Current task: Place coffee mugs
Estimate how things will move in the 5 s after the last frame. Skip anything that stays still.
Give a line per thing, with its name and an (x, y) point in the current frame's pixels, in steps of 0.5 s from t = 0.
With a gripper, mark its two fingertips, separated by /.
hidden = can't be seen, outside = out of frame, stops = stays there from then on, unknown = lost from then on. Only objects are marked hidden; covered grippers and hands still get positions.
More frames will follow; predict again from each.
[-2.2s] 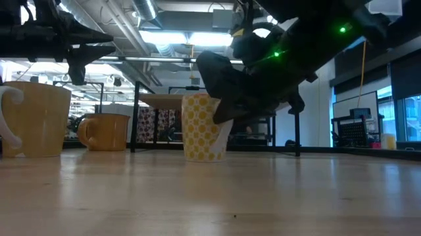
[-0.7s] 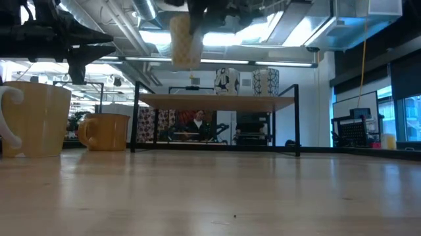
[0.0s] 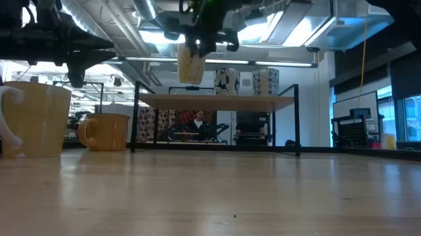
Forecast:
white mug with yellow dots: (191, 64) (191, 72) (191, 80) stops
robot's left gripper: (115, 54)/(114, 46) (116, 55)/(115, 47) (116, 55)/(115, 48) (116, 55)/(115, 48) (116, 55)/(115, 48) (115, 48)/(112, 40) (95, 38)/(91, 28) (77, 57)/(74, 50) (63, 90)/(55, 87) (66, 103)/(58, 101) (60, 113)/(54, 112)
robot's right gripper: (193, 55)/(196, 56) (192, 72)/(194, 73) (192, 78)/(194, 78) (189, 76)/(198, 78) (188, 65)/(201, 68) (173, 8)/(186, 17) outside (250, 34)/(265, 62) (255, 42)/(269, 63) stops

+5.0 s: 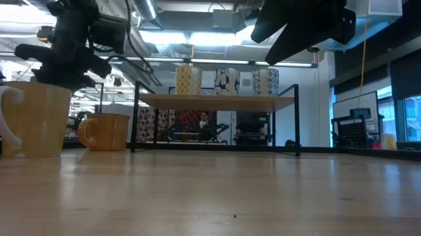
yellow mug with white handle: (34, 119) (76, 94) (119, 69) (161, 43) (164, 45) (167, 47) (173, 44) (204, 39) (244, 46) (264, 50) (270, 58)
robot's left gripper: (60, 113)/(54, 112) (68, 104)/(68, 104) (133, 64)/(133, 63) (151, 56)/(152, 55) (155, 56)/(155, 55) (156, 56)/(156, 55) (156, 50)/(160, 42) (142, 20)/(143, 11) (134, 10)/(134, 1) stops
robot's right gripper: (256, 42)/(269, 61) (258, 35)/(269, 51) outside outside (175, 19)/(189, 22) (177, 32)/(180, 32) (180, 30)/(182, 31) (210, 19)/(212, 20) (247, 26)/(249, 27) (265, 29)/(267, 29) (272, 42)/(275, 43)

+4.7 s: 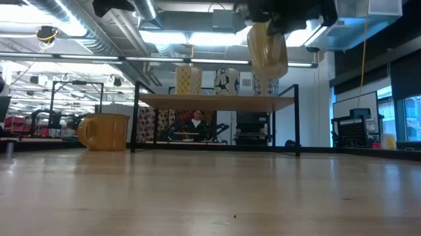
yellow mug with white handle: (268, 50) (272, 64) (274, 69) (274, 71) stops
robot's left gripper: (134, 8)/outside (136, 7)/outside (140, 7)/outside (140, 7)/outside (140, 7)/outside (140, 7)/outside (140, 7)/outside (140, 7)/outside (96, 20)/(91, 8) (36, 28)/(20, 12) outside
robot's right gripper: (268, 33)/(270, 33) (272, 45)/(275, 46) (273, 55)/(276, 55) (273, 61)/(275, 61) (273, 69)/(276, 69) (272, 73)/(276, 73) (268, 84)/(286, 84) (281, 72)/(300, 73) (280, 33)/(297, 42) (285, 13)/(300, 27) (285, 19)/(299, 31)

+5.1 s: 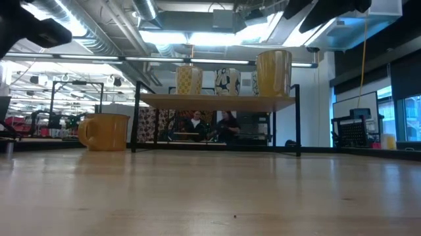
red-orange mug: hidden hidden hidden (114, 54) (188, 39) (196, 39) (194, 39) (197, 42) (208, 37) (222, 40) (224, 63)
robot's left gripper: outside outside (9, 112)/(5, 111) (141, 64)/(141, 63) (188, 58)/(188, 57) (186, 59)/(187, 58) (186, 58)/(186, 57) (184, 56)/(186, 51) (135, 21)/(133, 15) (123, 8)/(121, 4) (122, 8)/(120, 3)
robot's right gripper: (286, 19)/(299, 32) (281, 18)/(296, 31) (280, 16)/(295, 30) (281, 9)/(293, 24) outside/(286, 5) (239, 0)/(250, 10) (226, 26)/(230, 29) (227, 28)/(230, 31) (227, 14)/(232, 17) (237, 29)/(242, 30) (234, 52)/(239, 53)

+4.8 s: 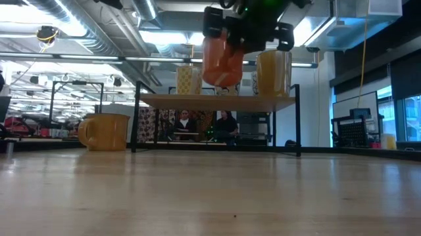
red-orange mug: (223, 62) (225, 66) (227, 70) (229, 74) (228, 76) stops
robot's left gripper: (122, 7)/(120, 3) (123, 7)/(120, 3) (123, 7)/(120, 3) (123, 7)/(120, 3) (123, 7)/(120, 3) (124, 6)/(121, 2) (124, 6)/(121, 0) (117, 35)/(116, 31) (110, 76)/(112, 75) (109, 111)/(109, 111) (105, 123)/(104, 123)
robot's right gripper: (233, 48)/(238, 49) (233, 59)/(238, 60) (235, 64)/(240, 65) (238, 67)/(243, 67) (230, 77)/(244, 78) (229, 67)/(248, 69) (227, 40)/(245, 45) (230, 50)/(248, 60) (245, 48)/(259, 57) (252, 58)/(267, 66) (255, 61)/(270, 68)

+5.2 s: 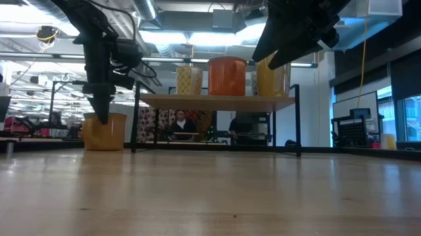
wide amber mug: (104, 132) (100, 122) (96, 113) (93, 103) (109, 115) (120, 125) (121, 128) (120, 128) (118, 128) (115, 128) (152, 62)
robot's left gripper: (106, 123)/(106, 124) (102, 104)/(102, 104) (77, 80)/(77, 80) (100, 82)/(100, 81) (125, 104)/(125, 104) (130, 103)/(131, 100) (131, 75)/(132, 67) (118, 84)/(119, 80) (117, 114)/(118, 111) (120, 123)/(120, 122) (146, 68)/(147, 68)
robot's right gripper: (255, 61)/(270, 68) (253, 59)/(268, 67) (248, 54)/(263, 64) (220, 39)/(235, 53) (221, 41)/(236, 55) (220, 40)/(236, 54) (219, 39)/(235, 53) (219, 41)/(235, 55) (222, 44)/(237, 56) (222, 45)/(238, 56) (225, 48)/(241, 58)

